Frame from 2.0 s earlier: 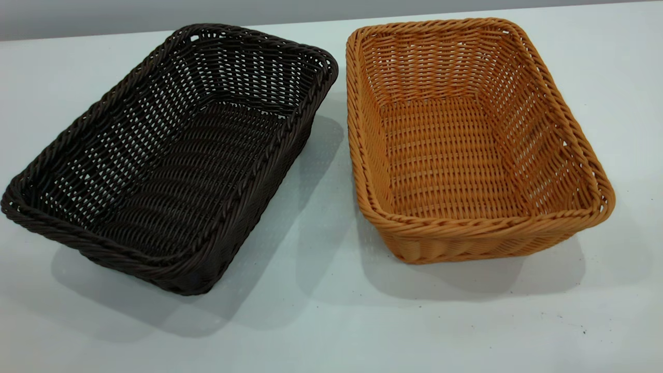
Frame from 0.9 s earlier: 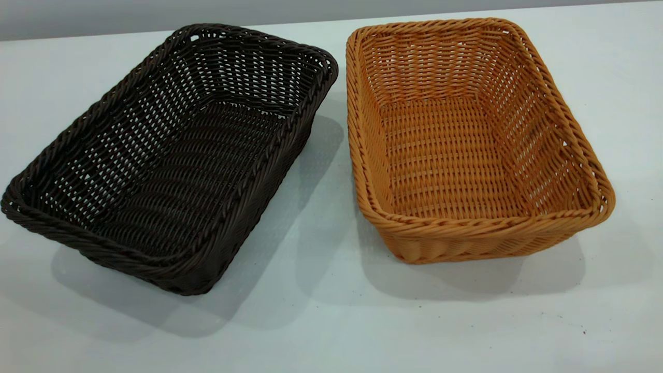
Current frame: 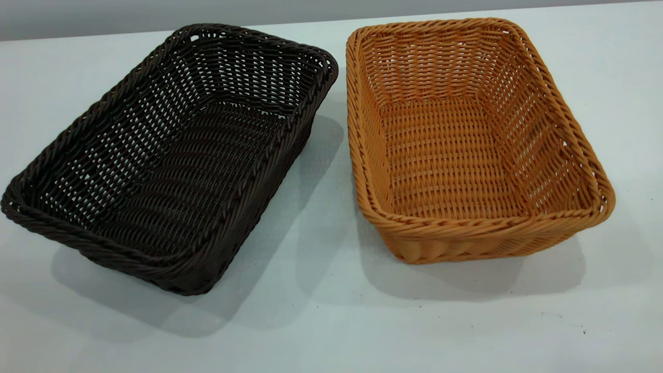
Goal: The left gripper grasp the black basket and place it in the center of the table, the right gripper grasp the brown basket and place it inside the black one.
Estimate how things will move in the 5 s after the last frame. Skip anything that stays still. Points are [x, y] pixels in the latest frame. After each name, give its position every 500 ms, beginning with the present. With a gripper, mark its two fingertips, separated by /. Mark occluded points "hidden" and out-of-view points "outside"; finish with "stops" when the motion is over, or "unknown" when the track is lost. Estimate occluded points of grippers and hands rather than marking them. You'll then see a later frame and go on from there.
right gripper: outside outside outside outside outside [596, 0]/[615, 50] [420, 112]/[446, 208] [393, 176]/[418, 261] [407, 203]/[437, 278] [427, 210]/[451, 273] [448, 210]/[463, 262]

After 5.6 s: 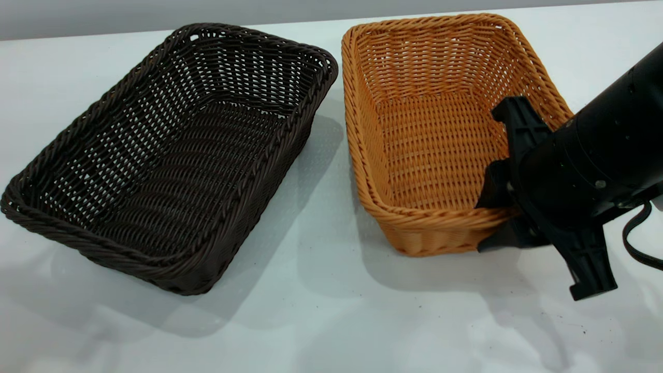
black wicker basket: [174, 157] [174, 157] [174, 157] [174, 157] [174, 157] [174, 157] [174, 157] [174, 157] [174, 157] [203, 148] [247, 146]
brown wicker basket: [466, 136] [483, 111] [498, 51] [516, 15] [548, 8] [567, 4] [564, 3] stops
left gripper: outside outside outside outside outside [250, 138]/[197, 122] [265, 164]/[212, 143] [271, 173]/[230, 154] [273, 185]/[249, 170] [270, 191]/[255, 173] [273, 208]/[263, 183]
right gripper: [476, 211]/[479, 248] [510, 170]/[508, 203] [545, 85]/[548, 115] outside outside outside outside outside outside outside outside

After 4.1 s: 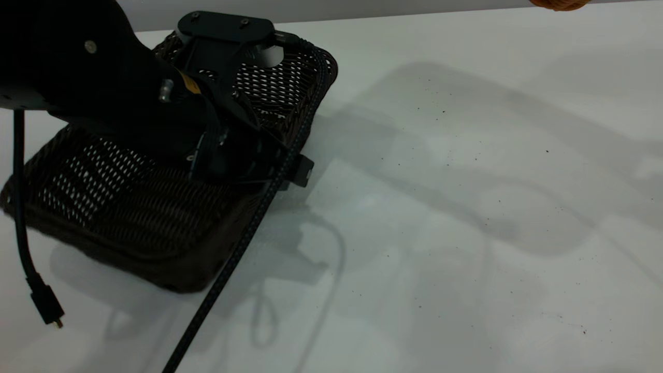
black wicker basket: [174, 155] [212, 145] [262, 151] [296, 167] stops
brown wicker basket: [559, 2] [560, 3] [560, 3] [559, 2] [559, 2] hidden hidden hidden [339, 25] [285, 44] [283, 66]
left gripper: [272, 185]/[254, 173] [269, 192]/[255, 172] [279, 221]/[270, 194] [290, 253]/[284, 220] [287, 257]/[282, 220] outside outside outside outside outside outside
right gripper: outside outside outside outside outside outside outside outside outside [466, 32]/[493, 36] [455, 68]/[483, 70]

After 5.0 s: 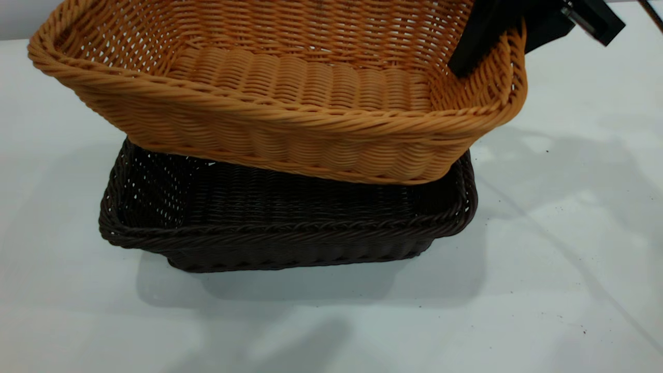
brown wicker basket: [284, 68] [271, 100] [278, 106] [285, 113] [284, 120] [269, 122] [280, 135] stops
right gripper: [455, 70]/[483, 73] [438, 97]/[468, 96] [437, 102]/[467, 101] [437, 109]/[466, 108] [436, 116]/[466, 113] [424, 115]/[459, 111] [413, 109]/[472, 108] [418, 97]/[480, 107] outside outside outside

